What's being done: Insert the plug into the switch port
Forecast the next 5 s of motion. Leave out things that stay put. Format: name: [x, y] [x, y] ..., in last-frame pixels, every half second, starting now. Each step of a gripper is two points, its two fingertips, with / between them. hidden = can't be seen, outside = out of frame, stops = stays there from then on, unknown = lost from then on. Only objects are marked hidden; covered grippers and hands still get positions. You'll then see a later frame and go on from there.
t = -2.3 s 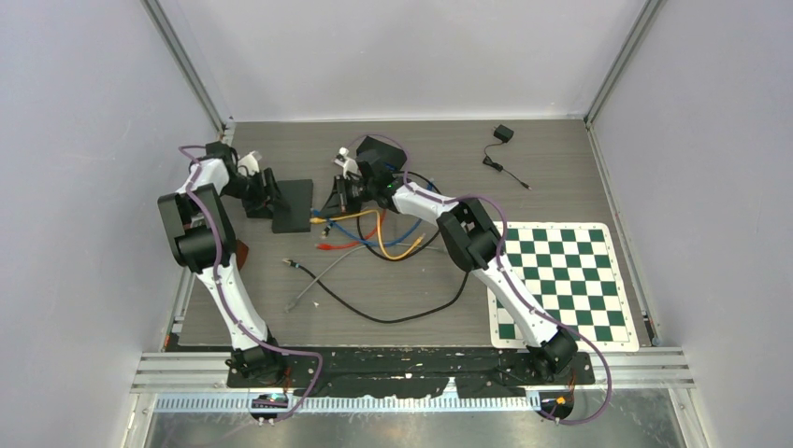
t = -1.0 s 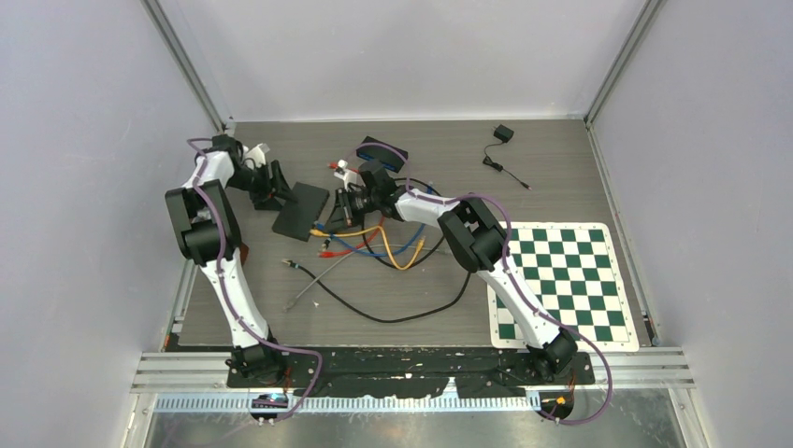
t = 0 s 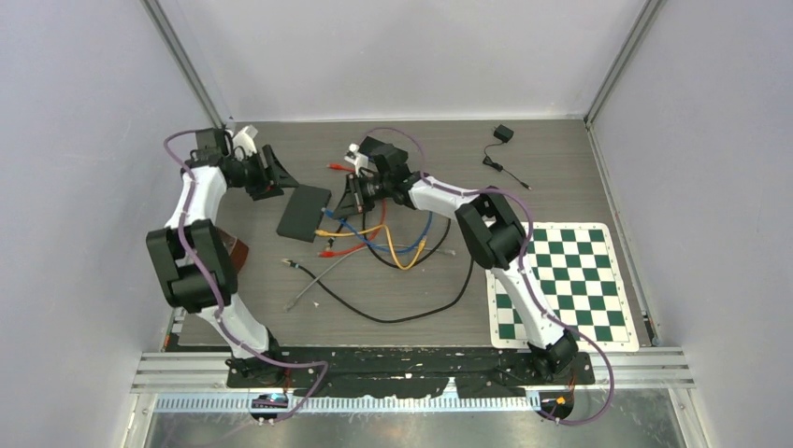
robot's left gripper: [284, 192]/[298, 184] [316, 199]/[325, 190] [328, 193]/[329, 192] [329, 196]/[329, 195] [327, 203]/[328, 202] [326, 203]/[327, 202] [326, 204]/[326, 202] [317, 208]/[324, 198] [282, 206]/[292, 196] [273, 213]/[283, 202] [280, 216]/[289, 206]
robot's right gripper: [335, 217]/[336, 217] [335, 208]/[335, 208] [335, 209]/[335, 209] [338, 206]/[344, 203] [329, 224]/[336, 210] [336, 221]/[340, 211] [335, 218]/[337, 213] [336, 214]/[336, 213] [348, 214]/[348, 212] [341, 224]/[341, 223] [338, 224]/[338, 223]

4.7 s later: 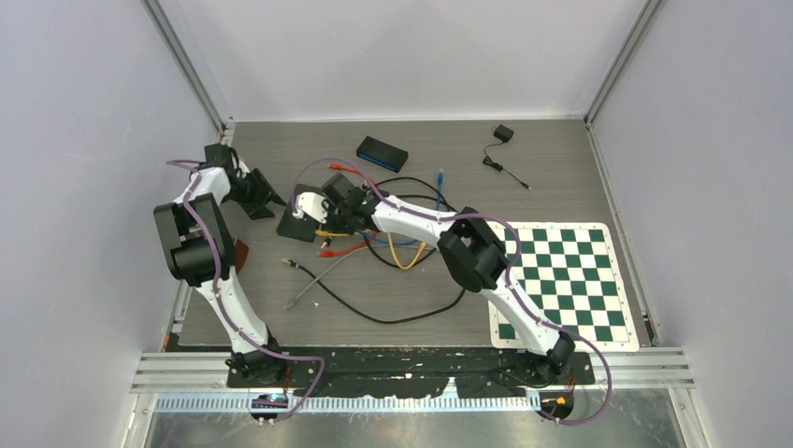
yellow network cable: [379, 244] [379, 244] [379, 244] [377, 244] [376, 244] [374, 247] [371, 249] [370, 252] [370, 259] [372, 264] [379, 256]
robot's left gripper: [273, 214]/[284, 204] [281, 217]/[290, 207] [284, 216]/[292, 207] [283, 211]/[292, 202] [283, 211]/[292, 202] [282, 209]/[291, 202] [283, 210]/[291, 205] [284, 210]/[293, 206] [290, 209]/[299, 206] stops
robot's right gripper: [339, 225]/[339, 224] [336, 225]/[337, 224] [331, 227]/[331, 226] [329, 227]/[329, 225] [328, 226]/[328, 225] [324, 230]/[324, 229] [321, 235]/[321, 234] [321, 237]/[322, 235] [321, 242]/[322, 241] [325, 241]/[326, 240] [339, 229]/[340, 228]

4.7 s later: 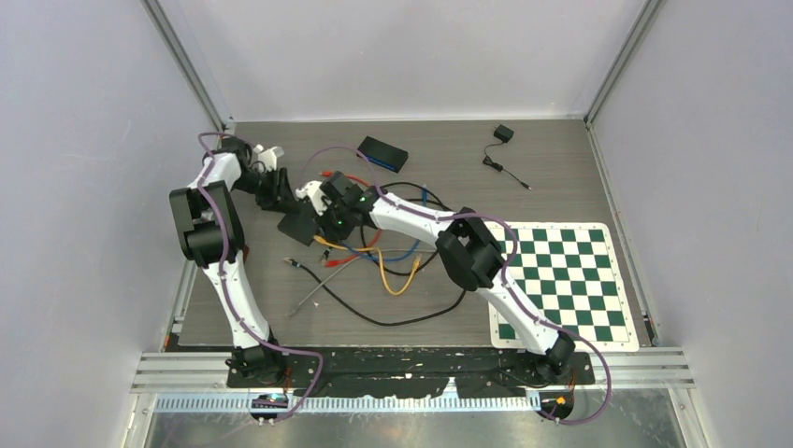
blue network cable: [387, 235] [394, 227] [399, 221] [399, 218] [398, 214] stops
yellow network cable: [374, 264] [383, 251] [387, 243] stops
robot's left gripper: [293, 211]/[301, 209] [295, 217]/[303, 214] [292, 219]/[303, 213] [290, 220]/[302, 214] [291, 219]/[302, 214] [292, 218]/[302, 214] [294, 219]/[304, 215] [294, 219]/[302, 215] [285, 221]/[296, 215] [285, 203]/[297, 195] [284, 229]/[297, 222]
robot's right gripper: [331, 237]/[331, 236] [341, 224]/[342, 223] [339, 224]/[339, 223] [337, 225]/[337, 224] [337, 224]/[336, 223] [336, 224]/[335, 223] [335, 225]/[335, 223] [334, 223]/[334, 222] [329, 221]/[329, 217] [330, 205]/[333, 178] [348, 232]/[361, 216]

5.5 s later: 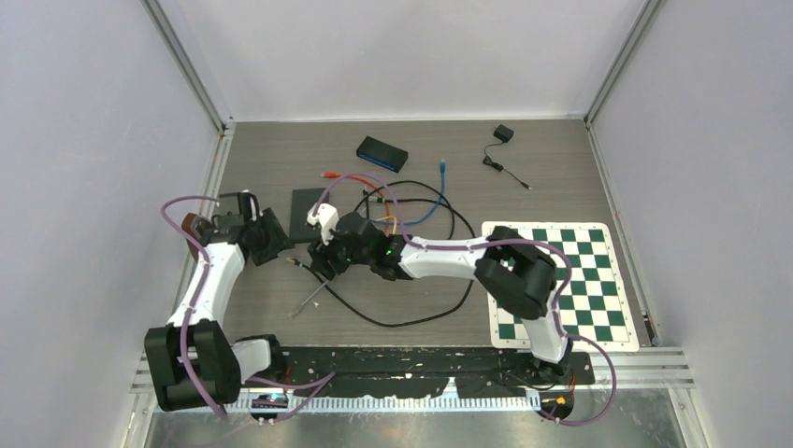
long black network cable: [396, 260] [396, 260] [396, 260] [396, 260] [396, 260] [396, 260] [399, 252] [404, 244] stops
grey network cable: [367, 265] [367, 265] [367, 265] [367, 265] [367, 265] [367, 266] [371, 256] [372, 248] stops
robot's left gripper: [276, 254]/[291, 244] [274, 254]/[286, 243] [272, 249]/[284, 238] [274, 255]/[285, 244] [273, 254]/[285, 243] [273, 254]/[285, 243] [269, 246]/[281, 234] [277, 238]/[287, 227] [272, 217]/[283, 206] [277, 209]/[287, 198] [284, 214]/[294, 204]
robot's right gripper: [313, 266]/[324, 251] [294, 268]/[303, 253] [303, 268]/[310, 258] [298, 270]/[302, 264] [295, 268]/[298, 264] [296, 269]/[298, 267] [308, 241]/[309, 240] [346, 183]/[348, 182] [345, 199]/[346, 198] [346, 209]/[347, 207] [343, 215]/[344, 214]

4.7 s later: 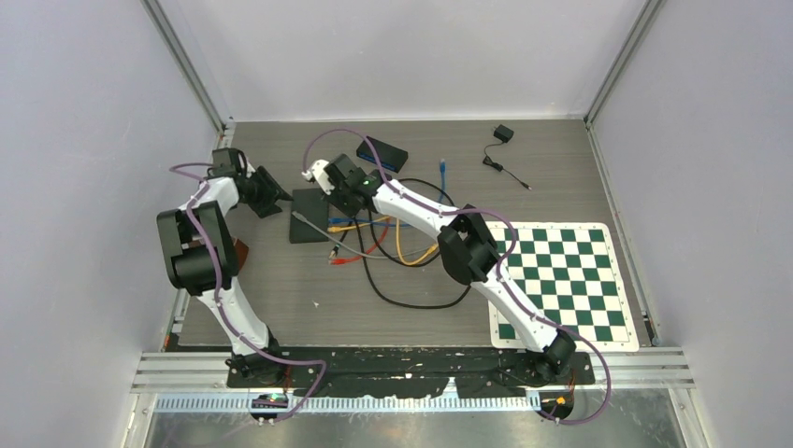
flat black network switch: [310, 215] [309, 217] [302, 224] stops
blue network cable: [398, 209] [397, 210] [389, 216] [385, 220] stops
yellow network cable: [390, 238] [390, 239] [386, 245] [382, 249] stops
robot's left gripper: [280, 209]/[290, 198] [283, 212]/[293, 202] [285, 215]/[295, 206] [287, 216]/[296, 207] stops
robot's right gripper: [347, 209]/[348, 207] [340, 218]/[341, 216] [333, 227]/[334, 225] [332, 231]/[333, 229] [332, 229]/[332, 227] [328, 226]/[329, 224] [329, 230]/[329, 228] [328, 237]/[328, 235] [327, 237]/[328, 235] [330, 237]/[331, 235] [330, 229]/[332, 227]

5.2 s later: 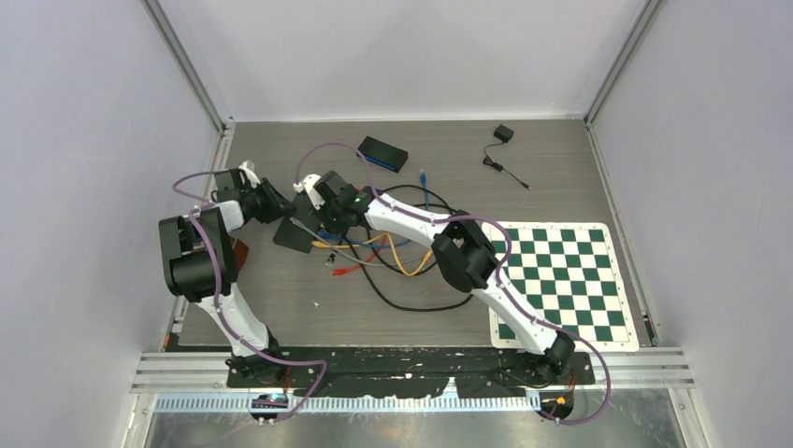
yellow network cable: [379, 251] [389, 240] stops
grey network cable: [368, 256] [373, 246] [374, 244] [374, 244] [373, 244] [370, 240] [367, 238] [370, 241] [372, 239] [368, 238] [358, 237]
robot's left gripper: [292, 212]/[297, 208] [286, 216]/[293, 210] [289, 220]/[296, 212] [281, 226]/[290, 219] [286, 226]/[295, 219] [288, 224]/[299, 216] [295, 211]/[306, 204] [299, 196]/[309, 191] [303, 188]/[308, 184] [305, 191]/[306, 190] [274, 192]/[275, 189]
robot's right gripper: [330, 226]/[332, 225] [326, 221]/[332, 213] [317, 198]/[327, 183] [327, 220]/[336, 207] [335, 228]/[340, 221] [336, 227]/[336, 226] [335, 216]/[336, 215] [338, 219]/[339, 219] [338, 218]/[338, 217] [341, 217]/[348, 207] [371, 162]/[390, 141]

